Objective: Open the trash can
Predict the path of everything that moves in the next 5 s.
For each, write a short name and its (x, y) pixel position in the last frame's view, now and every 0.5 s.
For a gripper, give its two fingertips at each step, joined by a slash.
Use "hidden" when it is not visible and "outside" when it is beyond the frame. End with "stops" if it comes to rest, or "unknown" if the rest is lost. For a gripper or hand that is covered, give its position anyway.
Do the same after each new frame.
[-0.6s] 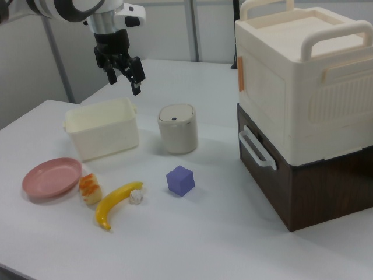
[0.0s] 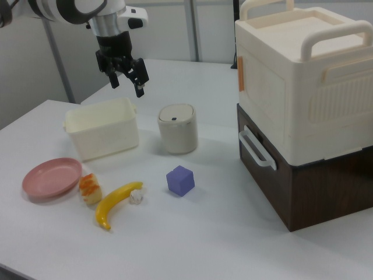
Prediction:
gripper: (140, 95)/(118, 87) (142, 96)/(119, 88) (144, 90)/(122, 82) (142, 89)/(121, 80) (144, 89)/(129, 80) (162, 99)/(162, 99) (171, 109)/(171, 109) (171, 107)/(171, 107) (173, 111)/(173, 111) (175, 112)/(175, 112) (176, 119)/(176, 119)

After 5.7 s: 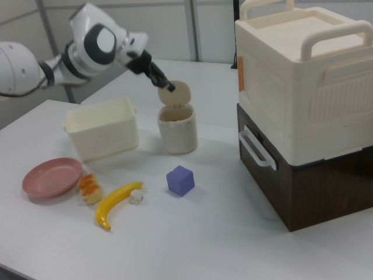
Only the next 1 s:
gripper: (174, 88)/(174, 88) (140, 103)/(140, 103) (136, 102)/(119, 101)

